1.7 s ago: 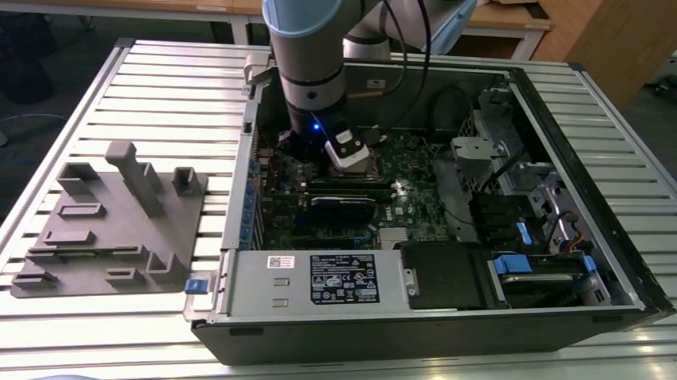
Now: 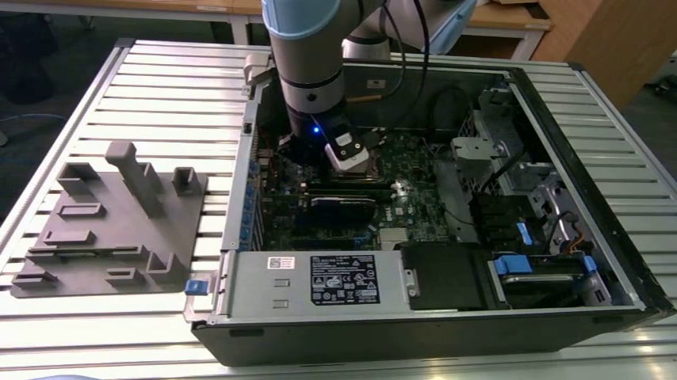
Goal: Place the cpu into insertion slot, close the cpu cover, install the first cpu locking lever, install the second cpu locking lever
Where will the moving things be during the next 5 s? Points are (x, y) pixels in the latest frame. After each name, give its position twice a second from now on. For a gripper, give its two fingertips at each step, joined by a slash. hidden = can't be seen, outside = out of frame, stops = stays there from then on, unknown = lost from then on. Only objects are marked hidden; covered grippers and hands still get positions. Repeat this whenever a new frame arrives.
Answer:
gripper: (326, 183)/(326, 183) (326, 182)/(326, 182) (327, 179)/(326, 179) (329, 178)/(328, 178) (338, 178)/(338, 178) (350, 178)/(350, 178) (357, 176)/(356, 176) (357, 173)/(357, 173) (356, 167)/(356, 167) stops

